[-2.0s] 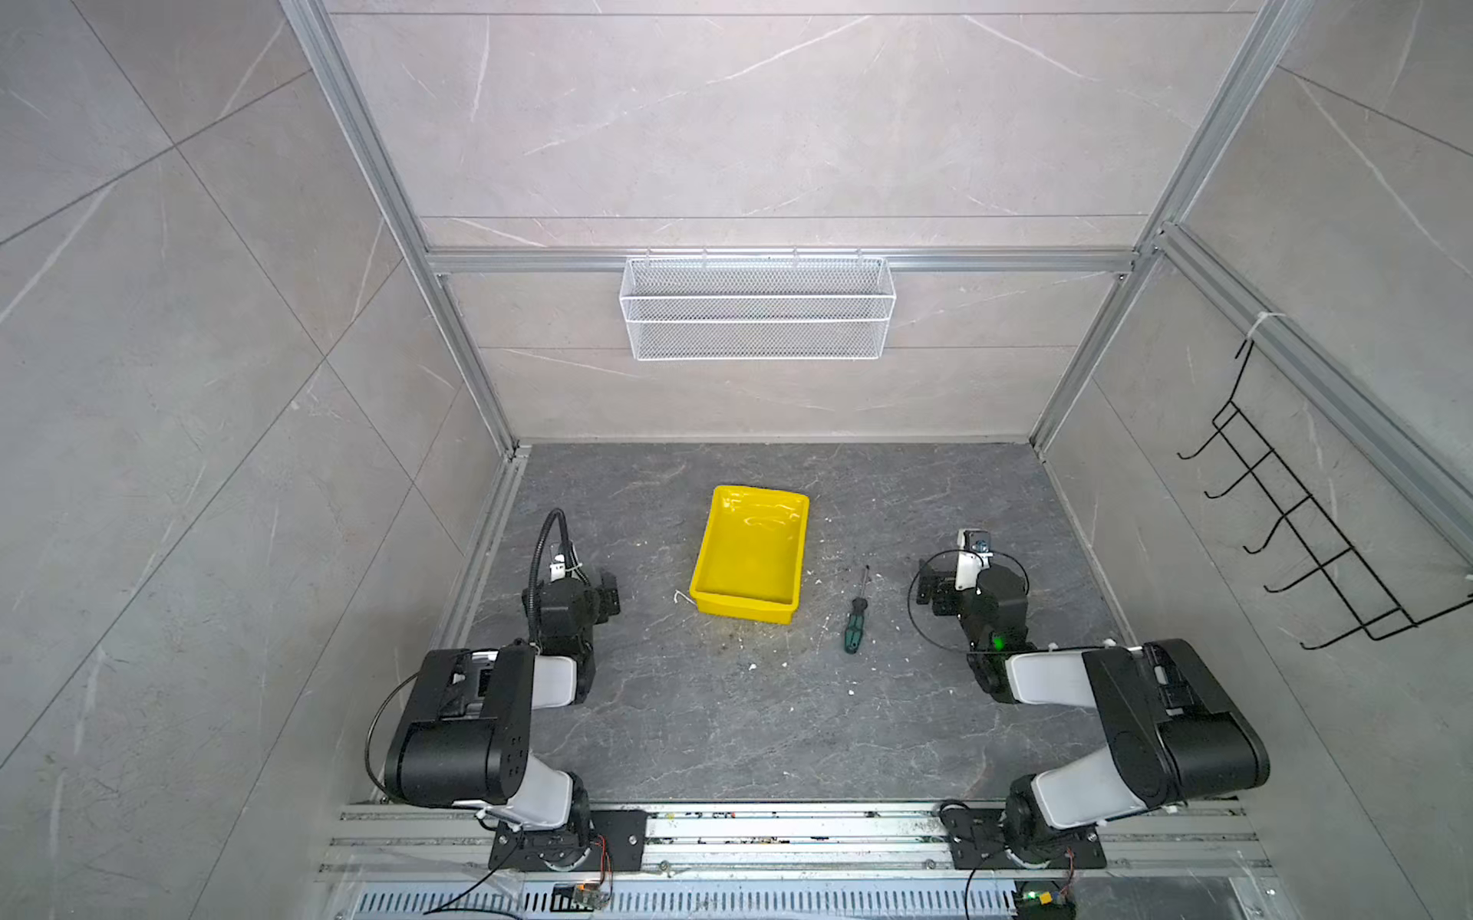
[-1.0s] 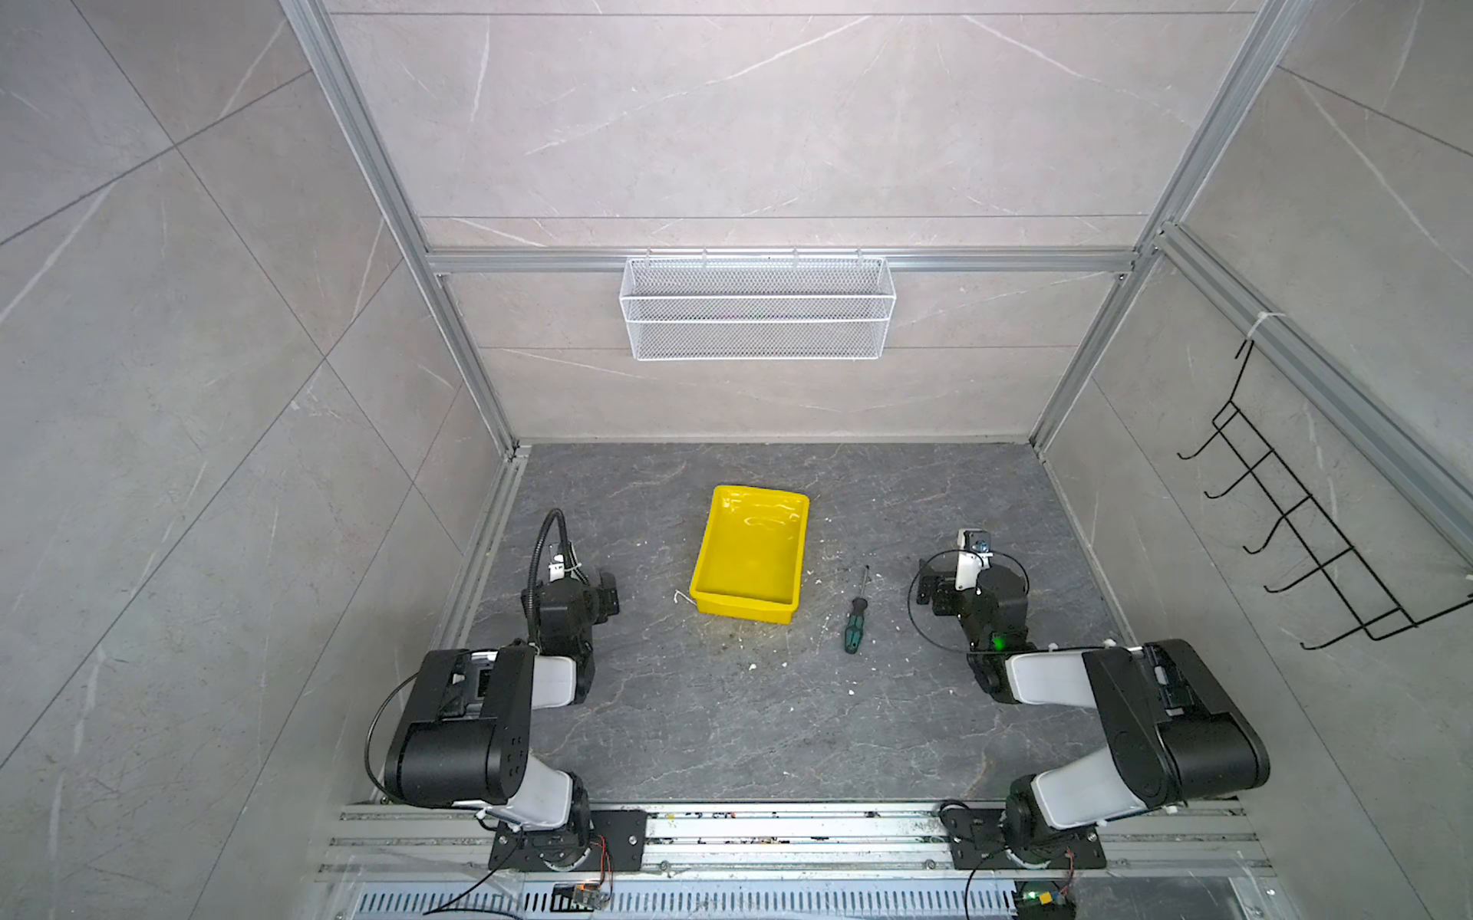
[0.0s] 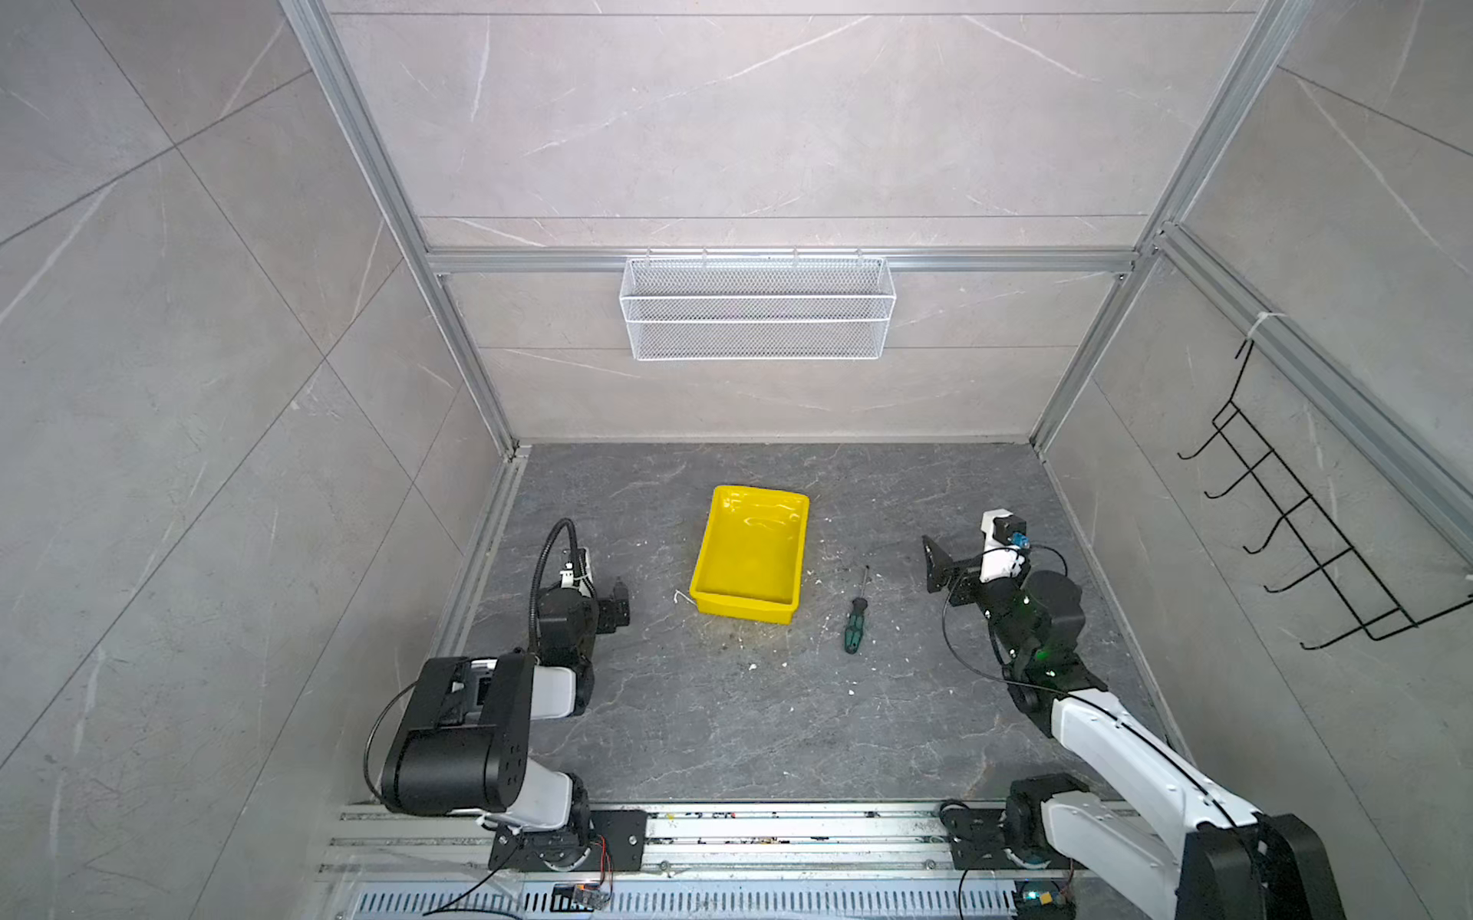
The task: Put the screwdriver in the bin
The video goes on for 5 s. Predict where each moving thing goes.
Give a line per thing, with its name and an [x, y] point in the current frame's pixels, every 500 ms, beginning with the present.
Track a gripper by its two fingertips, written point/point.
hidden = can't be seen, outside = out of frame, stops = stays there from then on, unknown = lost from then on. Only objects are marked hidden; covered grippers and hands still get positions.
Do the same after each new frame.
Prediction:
green-handled screwdriver: [856, 614] [856, 614] [856, 614] [856, 614] [856, 614] [856, 614] [856, 614] [854, 614] [869, 611] [871, 600] [802, 551]
left gripper: [552, 584]/[619, 582] [579, 525]/[660, 523] [567, 590]/[625, 598] [569, 635]/[613, 658] [578, 635]/[619, 662] [580, 626]/[621, 651] [582, 632]/[624, 660] [592, 603]/[621, 630] [627, 574]/[656, 602] [649, 571]/[677, 601] [656, 570]/[684, 600]
right gripper: [925, 538]/[992, 531] [936, 513]/[999, 506] [908, 569]/[936, 547] [844, 606]/[876, 590] [833, 616]/[870, 607] [835, 621]/[870, 616] [840, 619]/[865, 619] [845, 619]/[863, 619] [857, 615]/[876, 616] [860, 602]/[878, 604] [790, 554]/[808, 556]

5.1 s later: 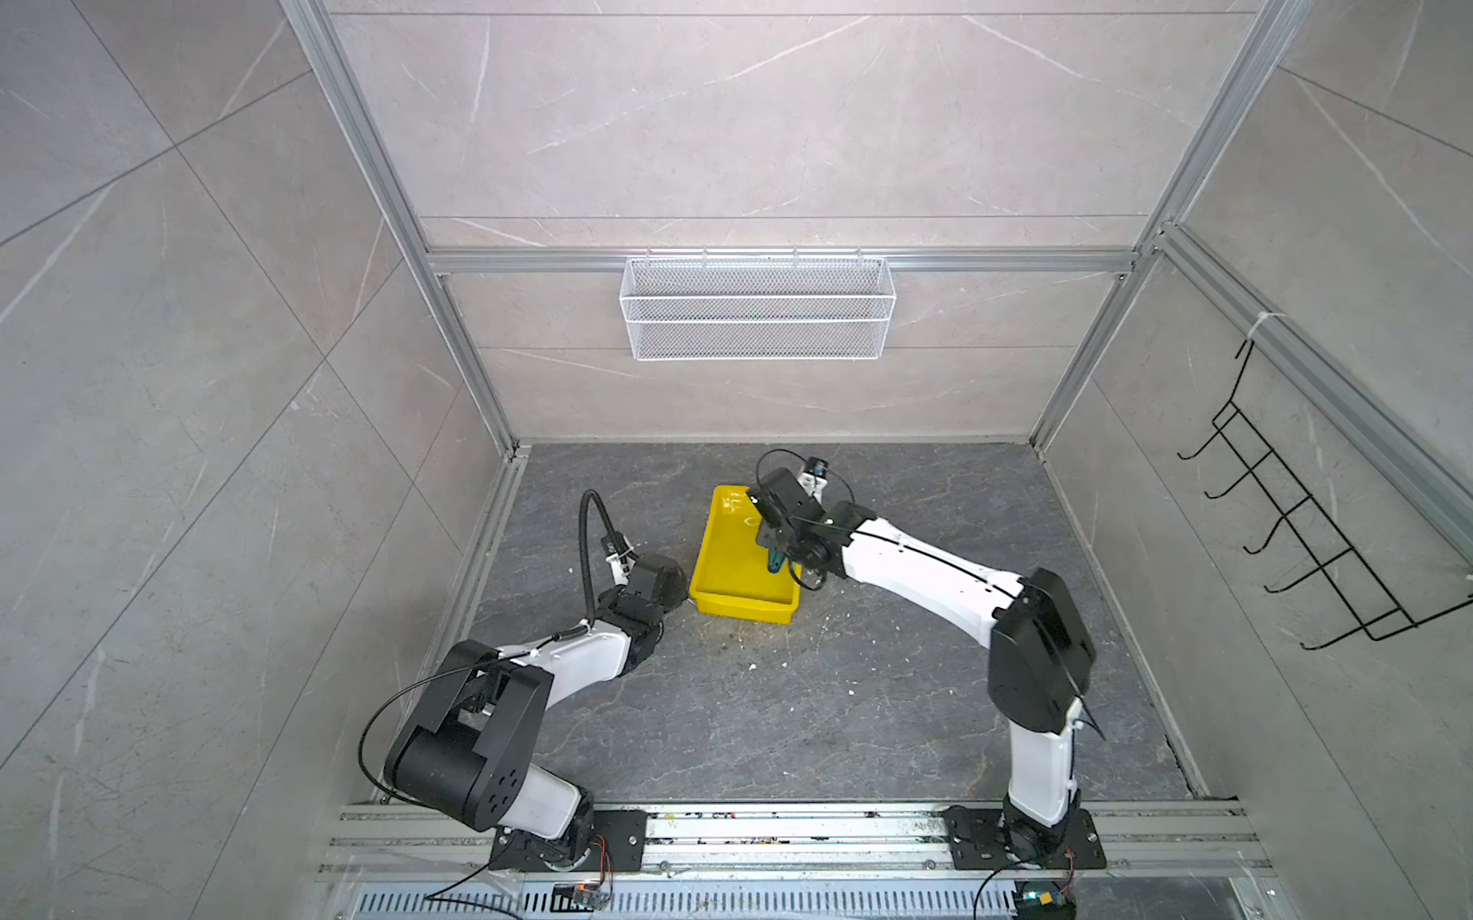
green-handled screwdriver: [780, 538] [741, 555] [741, 560] [766, 564] [801, 554] stops
right gripper: [769, 540]/[787, 543] [729, 557]/[748, 559] [728, 563]/[750, 565] [747, 575]/[777, 578] [791, 559]/[831, 557] [891, 535]/[927, 517] [934, 594]/[976, 581] [924, 578]/[985, 572] stops

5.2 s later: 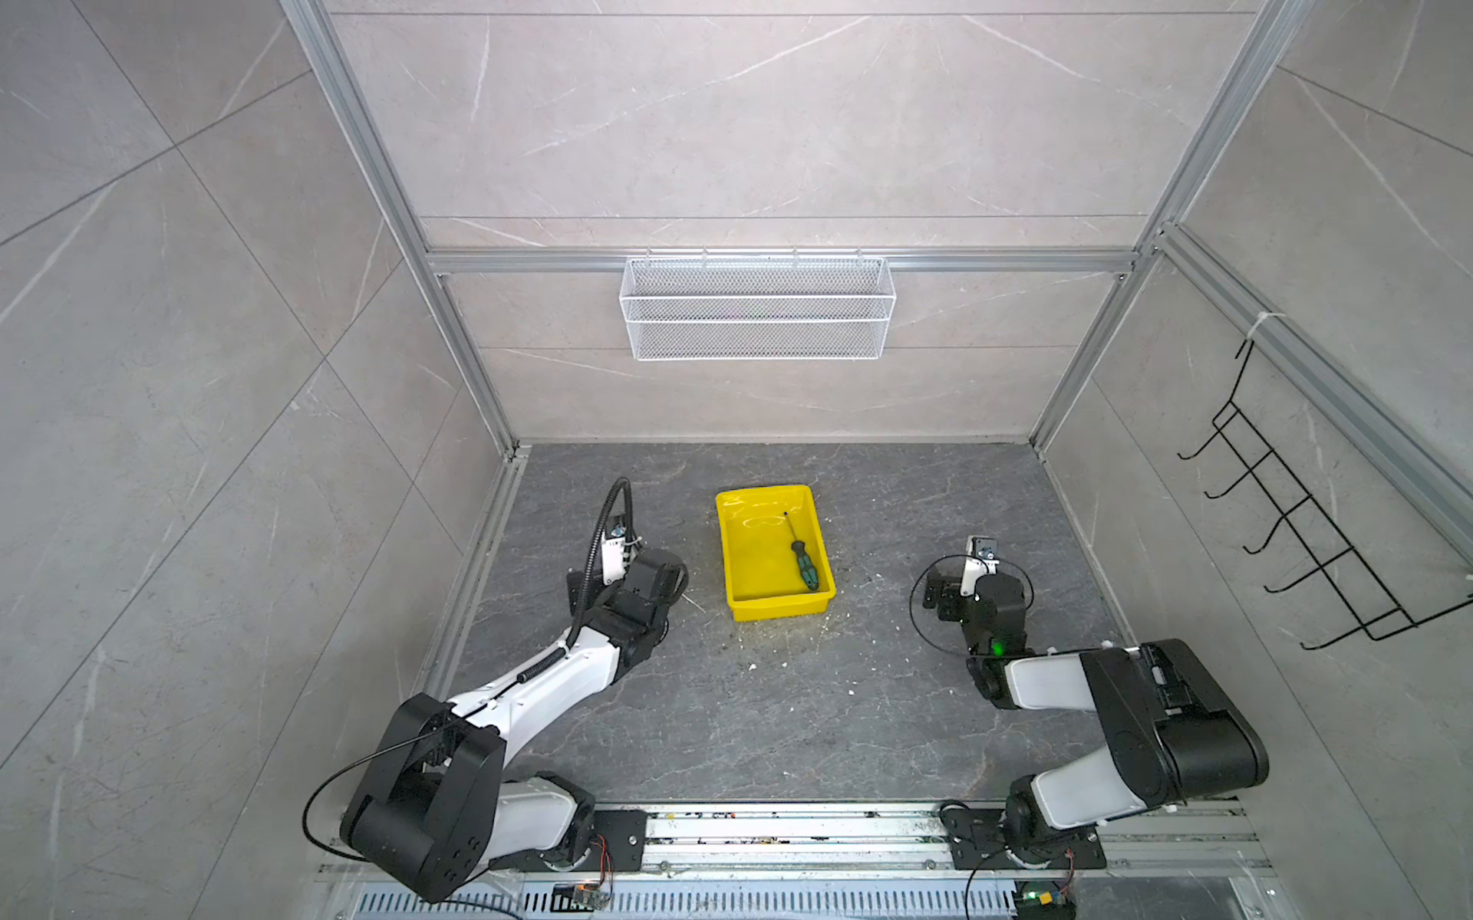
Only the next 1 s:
left gripper: [640, 563]/[684, 580] [586, 563]/[660, 582] [543, 596]/[617, 591]

